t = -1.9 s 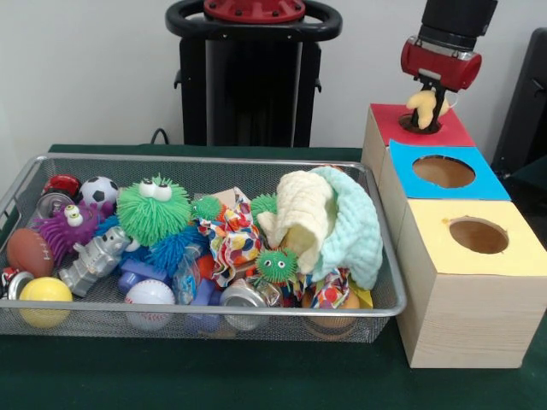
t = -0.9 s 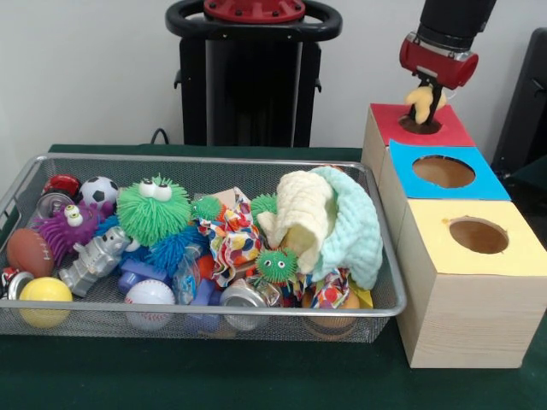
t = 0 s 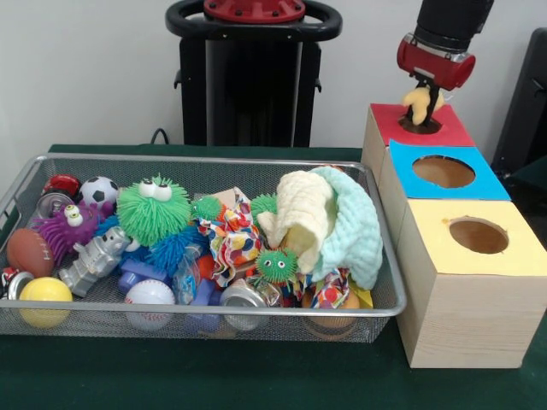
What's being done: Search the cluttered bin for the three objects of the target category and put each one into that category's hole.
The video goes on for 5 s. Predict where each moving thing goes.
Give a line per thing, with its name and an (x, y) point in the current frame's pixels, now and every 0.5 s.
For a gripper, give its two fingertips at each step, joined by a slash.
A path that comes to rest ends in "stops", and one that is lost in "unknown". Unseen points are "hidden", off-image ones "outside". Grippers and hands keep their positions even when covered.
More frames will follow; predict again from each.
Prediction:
yellow plush duck: (423, 103) (424, 106) (423, 105) (416, 110) (411, 116) (411, 116) (410, 116) (420, 118) (445, 129) (451, 130) (451, 130)
gripper: (414, 119)/(412, 118) (430, 122)/(406, 112) (428, 121)/(405, 111) (422, 116)/(399, 106) (413, 122)/(390, 112) (415, 127)/(391, 118) (416, 128)/(393, 119) (428, 136)/(402, 129) (436, 145)/(410, 140) (439, 143)/(413, 138) (437, 142)/(412, 136)

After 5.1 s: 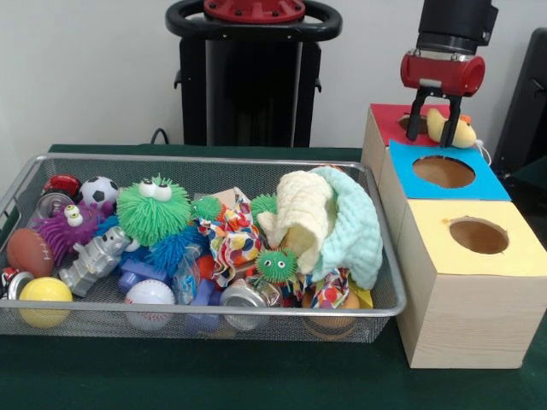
gripper: (436, 141)/(411, 135) (417, 134)/(408, 131) (401, 129)/(401, 129) (388, 121)/(388, 121) (375, 103)/(375, 103) (375, 93)/(375, 93) (360, 87)/(360, 87) (356, 82)/(356, 82) (357, 79)/(357, 79) (362, 81)/(362, 81) (380, 88)/(380, 88)

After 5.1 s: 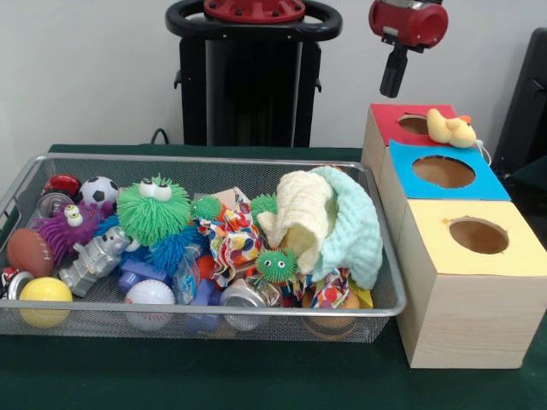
gripper: (382, 89)/(382, 89) (395, 96)/(395, 96) (400, 98)/(394, 95) (402, 97)/(386, 90) (393, 90)/(378, 82) (398, 87)/(382, 79) (400, 88)/(385, 81) (387, 88)/(375, 81) (386, 87)/(376, 81) (390, 82)/(382, 78) (392, 78)/(384, 75)

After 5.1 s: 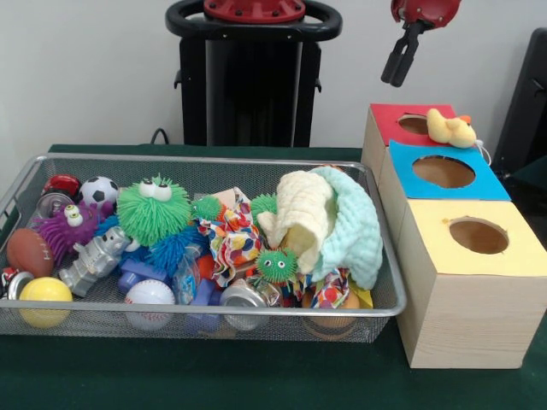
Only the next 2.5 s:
gripper: (392, 77)/(384, 74) (401, 79)/(391, 76) (405, 81)/(395, 77) (410, 76)/(398, 73) (403, 64)/(392, 62) (403, 44)/(393, 43)

